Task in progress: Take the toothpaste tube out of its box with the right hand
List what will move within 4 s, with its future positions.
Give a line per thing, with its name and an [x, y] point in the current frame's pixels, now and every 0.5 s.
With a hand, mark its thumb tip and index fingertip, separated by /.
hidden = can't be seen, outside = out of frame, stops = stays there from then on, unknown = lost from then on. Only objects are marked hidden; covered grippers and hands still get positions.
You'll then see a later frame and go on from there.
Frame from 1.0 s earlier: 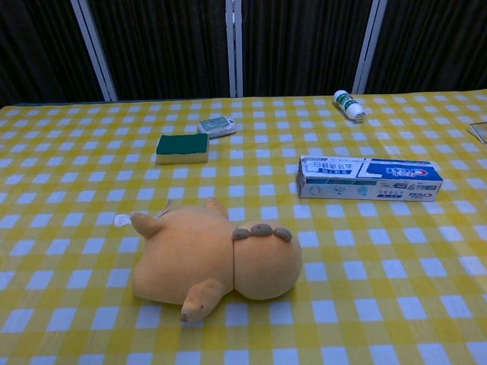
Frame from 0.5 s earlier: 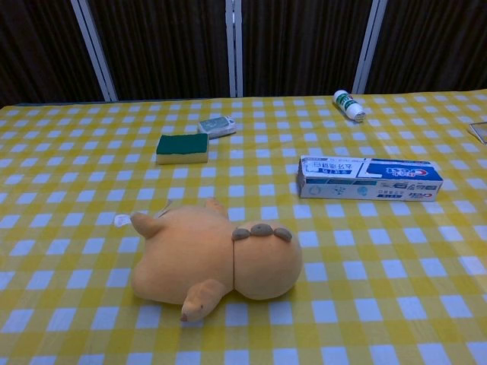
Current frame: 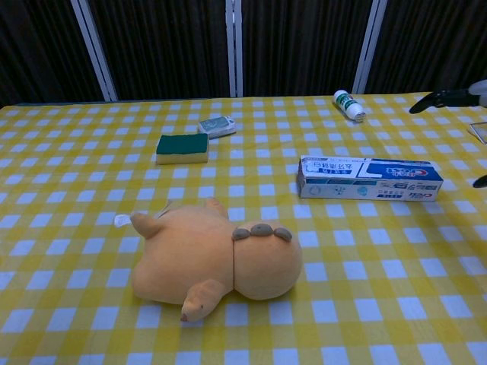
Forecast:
blue and white toothpaste box: [370, 179] [371, 175] [374, 155] [399, 94] [396, 60] [407, 25] [430, 10] [439, 121] [418, 200]
blue toothpaste tube with white cap: hidden hidden hidden hidden hidden [353, 122] [371, 164] [376, 173] [377, 174]
right five-fingered robot hand: [474, 185]/[411, 112] [399, 192]/[361, 138] [387, 173]/[368, 130] [432, 96]/[389, 59] [432, 36]/[384, 27] outside outside [482, 127]/[446, 73] [485, 171]/[426, 106]

